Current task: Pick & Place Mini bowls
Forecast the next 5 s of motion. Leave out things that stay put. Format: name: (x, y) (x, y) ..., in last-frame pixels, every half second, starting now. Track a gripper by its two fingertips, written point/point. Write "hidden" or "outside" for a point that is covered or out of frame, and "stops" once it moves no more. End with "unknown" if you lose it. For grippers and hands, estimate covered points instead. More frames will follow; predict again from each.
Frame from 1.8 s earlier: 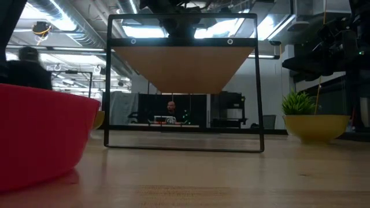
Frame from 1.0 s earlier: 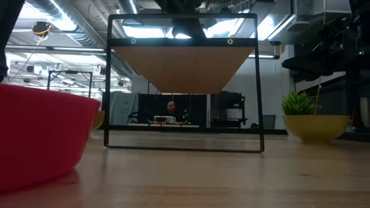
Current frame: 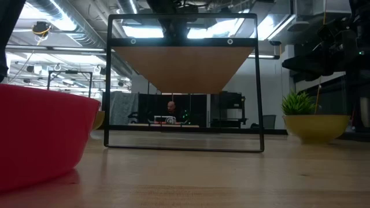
robot's left gripper: (191, 58)/(191, 58) (194, 43)/(194, 43) outside outside outside outside outside outside outside outside outside

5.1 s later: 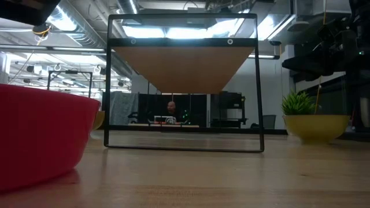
red mini bowl: (36, 136) (39, 133) (35, 95) (24, 14) hidden hidden hidden hidden (200, 6) (206, 24) (195, 38)
robot's left gripper: outside outside outside outside outside outside outside outside (209, 0)/(209, 0) (214, 15)/(215, 15) (198, 34)/(198, 34)

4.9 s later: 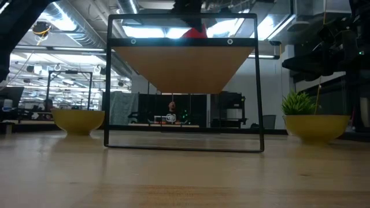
robot's left gripper: (201, 31)/(201, 31) (198, 37)/(199, 37) (200, 50)/(200, 50) (194, 51)/(194, 51) (195, 50)/(196, 50) (195, 50)/(195, 50) (191, 52)/(193, 51) (191, 51)/(194, 51) (192, 49)/(194, 49) (194, 40)/(195, 40) (190, 54)/(190, 54)

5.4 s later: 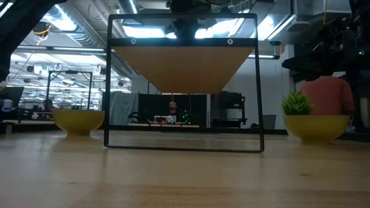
robot's left gripper: (192, 55)/(192, 55) (194, 55)/(194, 55) (178, 26)/(178, 26) outside outside outside (44, 38)/(43, 37) (47, 71)/(43, 73) (60, 87)/(52, 91) (56, 102)/(48, 108) (70, 102)/(63, 107)

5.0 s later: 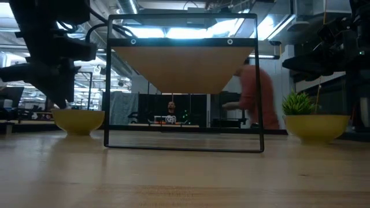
yellow mini bowl: (78, 121) (78, 121) (78, 121) (78, 116) (77, 109) (76, 102) (94, 60) (119, 27) (150, 18) (162, 18) (173, 20)
robot's left gripper: (70, 102)/(63, 107) (74, 108)/(69, 113) (77, 112)/(73, 117) (71, 120)/(69, 123) (67, 122)/(67, 123) (71, 103)/(71, 103) (84, 63)/(84, 63) (112, 25)/(112, 25) (146, 12)/(146, 11) (158, 10)/(158, 10) (163, 15)/(163, 15)

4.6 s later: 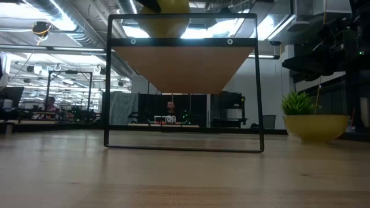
yellow mini bowl: (164, 18) (176, 21) (181, 29) (185, 27) (185, 27) (182, 30) (185, 31) (188, 32) stops
robot's left gripper: (158, 13)/(158, 12) (167, 17)/(167, 17) (167, 30)/(167, 30) (172, 26)/(172, 26) (173, 25)/(172, 25) (164, 37)/(163, 37) (168, 32)/(166, 31) (176, 25)/(174, 24) (178, 7)/(176, 6) (166, 12)/(163, 11) outside

